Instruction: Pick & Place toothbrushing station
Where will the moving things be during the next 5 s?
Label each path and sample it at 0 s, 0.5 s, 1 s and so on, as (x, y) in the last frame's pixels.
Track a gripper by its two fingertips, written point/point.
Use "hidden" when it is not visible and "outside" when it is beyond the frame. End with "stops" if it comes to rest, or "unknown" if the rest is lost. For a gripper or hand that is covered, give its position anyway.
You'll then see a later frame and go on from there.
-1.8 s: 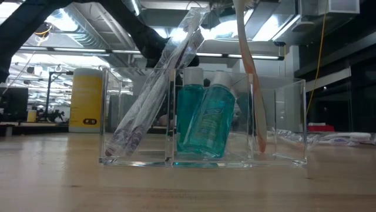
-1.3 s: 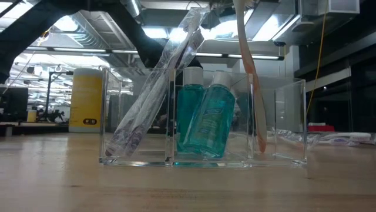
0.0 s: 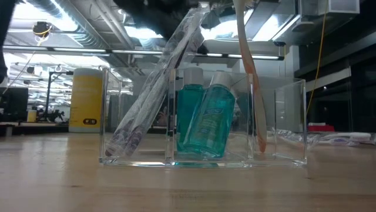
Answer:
right gripper: outside outside (267, 106)/(294, 106) (264, 122)/(285, 123) (259, 143)/(275, 144) (256, 144)/(270, 145) (250, 127)/(267, 124) (251, 115)/(267, 112) (246, 121)/(260, 119) (240, 127)/(254, 126) (235, 133)/(248, 133)

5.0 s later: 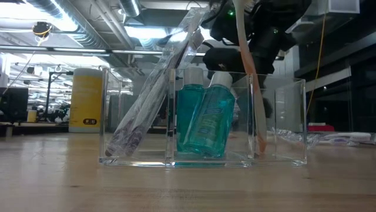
wrapped orange toothbrush: hidden hidden (235, 107) (228, 24) hidden (314, 26) (298, 62) (292, 67) (286, 73) (288, 72) (295, 66)
right gripper: (235, 133)/(248, 133) (236, 119)/(246, 119) (236, 105)/(244, 105) (237, 12)/(244, 11) outside outside (310, 18)/(322, 20) (302, 22)/(314, 24) (292, 26)/(305, 29) (294, 26)/(307, 29) (305, 19)/(318, 22)

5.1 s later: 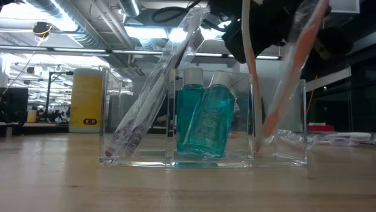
clear acrylic organizer: (203, 118) (203, 118) (203, 118) (203, 118) (204, 118) (208, 118) stops
wrapped orange toothbrush: (297, 65) (296, 71) (295, 75) (295, 75) (298, 75) (303, 74) (306, 73) stops
orange and white toothbrush: (253, 72) (253, 72) (253, 72) (253, 72) (254, 72) (257, 71) (259, 71) stops
right gripper: (308, 18)/(321, 20) (268, 64)/(288, 66) (244, 98)/(267, 99) (244, 113)/(266, 111) (246, 126)/(269, 122) (249, 135)/(270, 131) (245, 135)/(262, 134) (242, 134)/(257, 135) outside outside outside

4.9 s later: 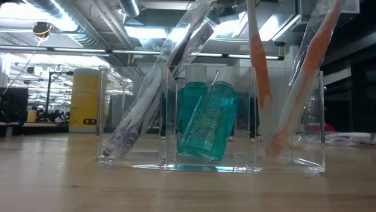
right gripper: outside outside outside outside outside (340, 88)/(355, 97) (327, 78)/(344, 88) (320, 83)/(335, 93) (314, 92)/(328, 101) (314, 104)/(327, 111) (317, 108)/(329, 116)

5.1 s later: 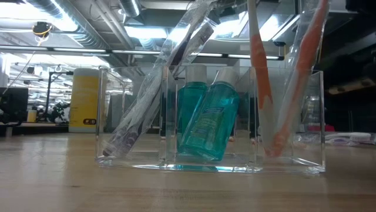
orange and white toothbrush: hidden hidden hidden hidden hidden (253, 9) (258, 31) (282, 61) (290, 72) (278, 72) (278, 72)
right gripper: (317, 109)/(329, 117) outside outside outside outside (249, 5)/(260, 2) (248, 18)/(258, 15) (264, 13)/(283, 12) (283, 6)/(307, 7) outside (222, 28)/(242, 26)

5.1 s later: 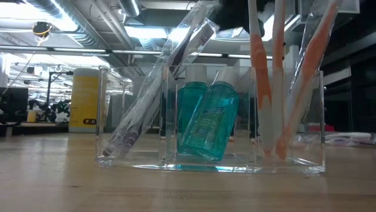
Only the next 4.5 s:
right gripper: (222, 28)/(242, 26) (213, 82)/(236, 82) (201, 128)/(223, 128) (206, 134)/(222, 134) (208, 135)/(220, 135) (209, 134)/(218, 134) (214, 85)/(222, 86) outside outside (242, 38)/(264, 42)

